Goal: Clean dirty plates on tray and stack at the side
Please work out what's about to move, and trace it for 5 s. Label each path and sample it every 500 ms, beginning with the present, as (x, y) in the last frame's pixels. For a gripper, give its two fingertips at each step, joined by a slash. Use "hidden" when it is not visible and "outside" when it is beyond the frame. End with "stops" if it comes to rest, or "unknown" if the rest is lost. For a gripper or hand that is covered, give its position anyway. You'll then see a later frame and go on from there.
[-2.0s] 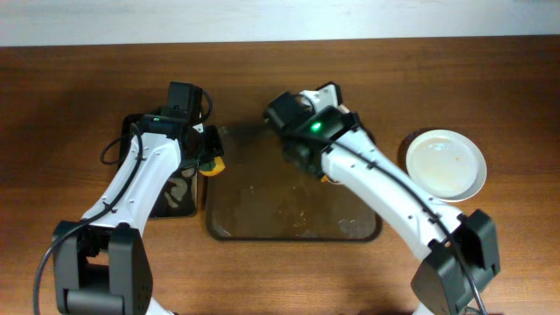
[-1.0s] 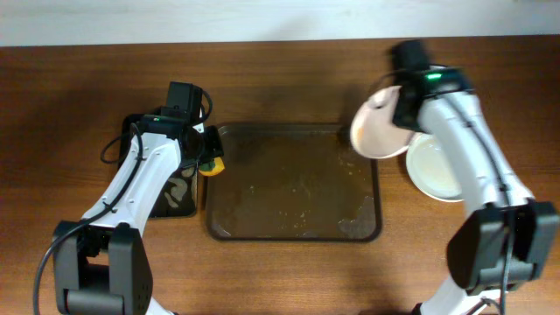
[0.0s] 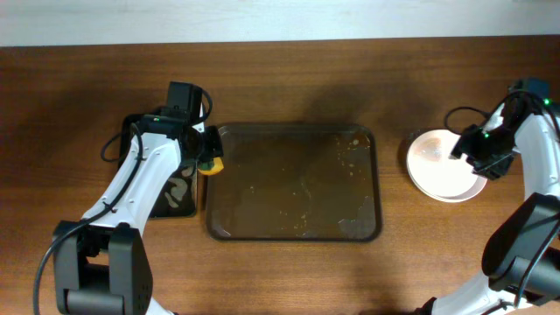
yellow and green sponge: (210, 164) (180, 157) (149, 179) (147, 172) (149, 172) (152, 171) (154, 170) (155, 169) (162, 156) (166, 156) (167, 158)
robot's left gripper: (210, 152)/(210, 152) (181, 142)/(181, 142) (151, 170)/(151, 170) (149, 162)/(149, 162) (143, 177)/(166, 172) (157, 172)/(157, 172) (139, 160)/(166, 155) (144, 152)/(163, 149) (149, 136)/(168, 133) (167, 143)/(167, 143) (160, 155)/(167, 154)
robot's right gripper: (451, 157)/(472, 171) (377, 153)/(399, 155) (354, 156)/(376, 156) stops

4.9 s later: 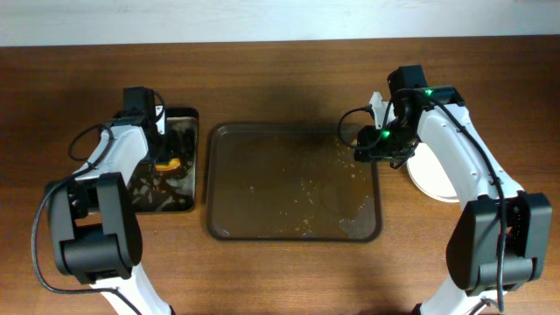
yellow and green sponge: (166, 159) (169, 153) (167, 148) (167, 148) (168, 151) stops
robot's left gripper: (165, 154)/(166, 154) (148, 153)/(170, 150) (156, 150)/(195, 144) (138, 184)/(181, 175) (122, 188)/(172, 183) (117, 190)/(169, 185) stops
robot's right gripper: (356, 158)/(375, 158) (356, 158)/(375, 158) (350, 144)/(387, 145) (373, 143)/(414, 144) (406, 175)/(457, 174) (412, 175)/(464, 175) (414, 180)/(467, 180) (429, 198)/(484, 200) (414, 183)/(465, 183) (399, 196)/(446, 193) (399, 196)/(446, 193)

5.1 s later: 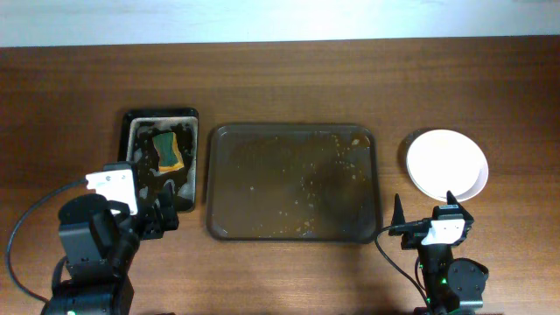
robot's left gripper: (117, 191)/(169, 186) (120, 190)/(173, 187) (139, 198)/(188, 199) (137, 194)/(188, 195) (144, 200)/(192, 202) stops

